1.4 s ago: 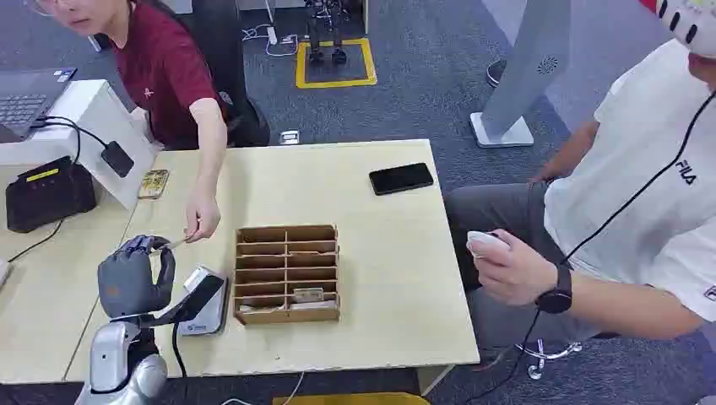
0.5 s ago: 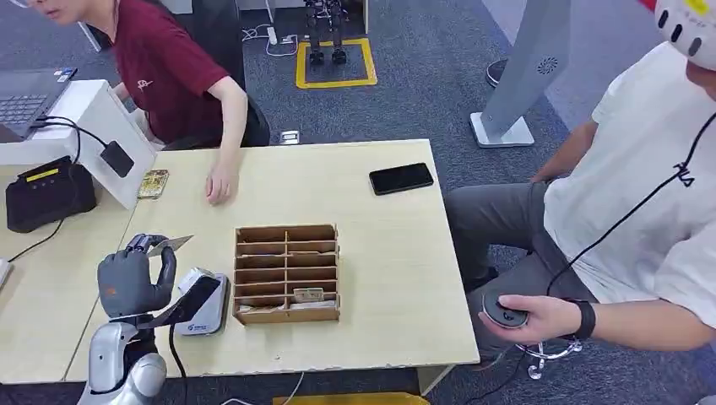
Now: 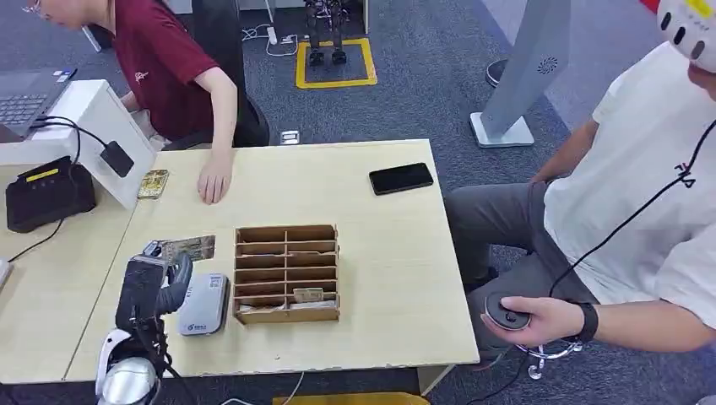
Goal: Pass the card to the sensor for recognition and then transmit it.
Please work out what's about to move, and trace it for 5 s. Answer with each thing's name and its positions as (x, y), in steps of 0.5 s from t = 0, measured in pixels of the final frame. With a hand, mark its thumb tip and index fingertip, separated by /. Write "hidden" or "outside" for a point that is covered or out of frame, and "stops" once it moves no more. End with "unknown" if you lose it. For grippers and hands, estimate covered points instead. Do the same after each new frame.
patterned card: (187, 248) (179, 262) (171, 276) (167, 287) (176, 291) (184, 293) (194, 297) (195, 297) (195, 295) stops
white VR controller: (512, 313) (512, 307) (511, 301) (505, 295) (490, 290) (485, 287) (480, 286) (469, 289) (463, 292) (463, 291) (497, 280)
left robot hand: (182, 254)/(163, 245) (176, 267)/(158, 259) (170, 280)/(152, 274) (167, 292)/(150, 286) (174, 294)/(159, 288) (180, 297)/(166, 288) (190, 301)/(174, 290) stops
right hand of person in red (as seen in image): (200, 190)/(204, 201) (201, 190)/(204, 201) (201, 189)/(204, 201) (201, 189)/(204, 200) (201, 189)/(204, 200) (201, 189)/(204, 200) (201, 188)/(204, 199) (200, 181)/(204, 190) (187, 154)/(192, 163) (134, 107)/(128, 107) (138, 122)/(134, 130)
right-side operator hand with watch: (502, 302)/(482, 318) (501, 295)/(482, 311) (500, 288)/(481, 303) (494, 281)/(477, 297) (479, 276)/(464, 293) (473, 272)/(459, 290) (469, 273)/(456, 290) (460, 276)/(446, 294) (454, 279)/(441, 297) (455, 276)/(442, 294) (490, 269)/(464, 282)

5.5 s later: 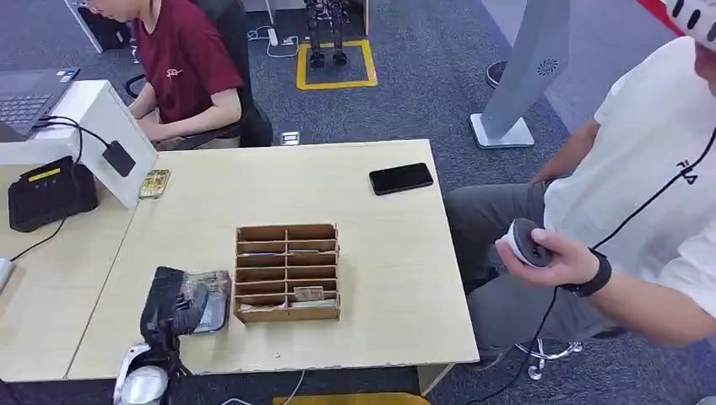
patterned card: (205, 284) (119, 227) (100, 203) (121, 185) (142, 173) (157, 160) (150, 125) hidden hidden hidden hidden
white VR controller: (531, 246) (506, 231) (460, 213) (446, 206) (440, 199) (492, 201) (602, 180) (626, 166) (602, 180) (572, 200) (554, 212)
left robot hand: (201, 288)/(186, 281) (115, 237)/(100, 237) (100, 213)/(88, 210) (128, 191)/(123, 181) (134, 184)/(124, 167) (164, 195)/(142, 142) (172, 198)/(147, 136) (180, 257)/(183, 182) (200, 291)/(207, 215) (223, 315)/(225, 241) (238, 338)/(249, 270)
right hand of person in red (as seen in image): (139, 123)/(135, 131) (139, 117)/(136, 124) (137, 96)/(132, 102) (136, 139)/(135, 156) (142, 151)/(147, 178) (160, 153)/(160, 165) (152, 128)/(146, 134) (133, 104)/(123, 114) (131, 100)/(121, 110) stops
right-side operator hand with watch: (534, 234)/(498, 243) (507, 213)/(478, 226) (465, 202)/(435, 201) (450, 194)/(422, 196) (444, 189)/(416, 191) (496, 193)/(468, 192) (622, 176)/(575, 166) (651, 163)/(600, 151) (620, 174)/(579, 167) (582, 190)/(551, 190) (560, 202)/(535, 204)

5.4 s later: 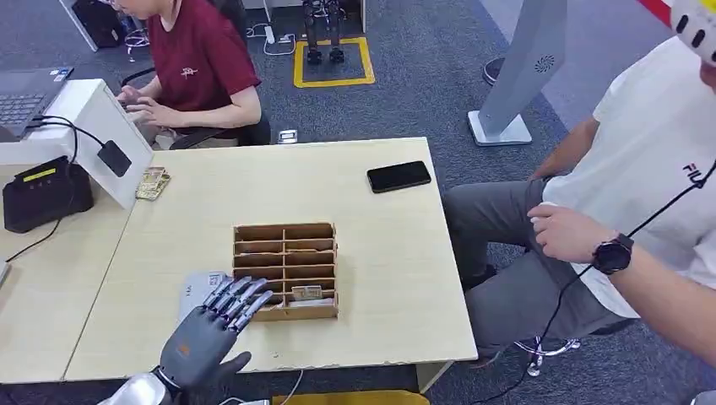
patterned card: (254, 307) (254, 307) (254, 307) (254, 307) (254, 307) (254, 307) (252, 312) (251, 314) (251, 314) (186, 242) (128, 208)
wooden slotted organizer: (285, 272) (285, 272) (285, 272) (285, 272) (285, 272) (285, 272) (281, 277) (277, 283) stops
white VR controller: (546, 218) (537, 220) (529, 220) (527, 222) (525, 224) (524, 226) (524, 226) (534, 215) (634, 153) (647, 149) (548, 204)
left robot hand: (247, 356)/(270, 294) (242, 365)/(267, 303) (246, 364)/(266, 301) (247, 357)/(264, 293) (248, 349)/(262, 285) (249, 342)/(260, 276) (250, 329)/(255, 298) (250, 321)/(253, 307) (249, 320)/(253, 307) (171, 248)/(179, 236) (119, 214)/(116, 200)
right hand of person in red (as seen in image): (138, 100)/(125, 107) (135, 101)/(126, 109) (135, 103)/(126, 109) (135, 106)/(128, 113) (135, 110)/(130, 117) (134, 113)/(132, 122) (155, 127)/(154, 139) (161, 133)/(163, 145) (153, 133)/(154, 143) stops
left hand of person in red (as seen in image): (131, 90)/(120, 95) (131, 90)/(120, 95) (130, 91)/(119, 94) (129, 94)/(119, 97) (128, 98)/(119, 100) (126, 102)/(119, 103) (131, 111)/(123, 110) (133, 114)/(124, 114) (133, 115)/(125, 115) outside outside
right-side operator hand with watch: (552, 208)/(528, 211) (543, 213)/(517, 217) (535, 214)/(507, 217) (533, 216)/(507, 220) (532, 218)/(507, 222) (530, 220)/(507, 225) (530, 220)/(507, 225) (542, 208)/(514, 213) (651, 141)/(608, 148) (667, 137)/(619, 145) (565, 191)/(521, 206)

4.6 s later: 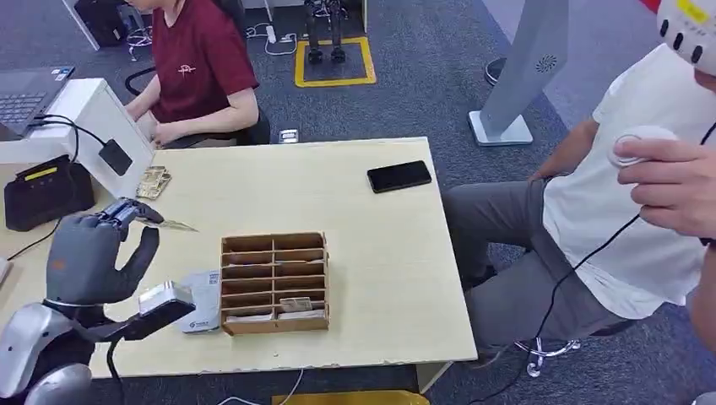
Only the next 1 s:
patterned card: (170, 224) (118, 205) (108, 195)
white VR controller: (644, 151) (525, 217) (477, 246)
left robot hand: (151, 230)/(160, 218) (111, 210)/(105, 196) (92, 195)/(84, 180)
right hand of person in red (as seen in image): (154, 132)/(154, 142) (156, 134)/(157, 146) (138, 160)/(149, 177)
right-side operator hand with watch: (665, 140)/(616, 148) (540, 204)/(497, 220) (491, 231)/(450, 252)

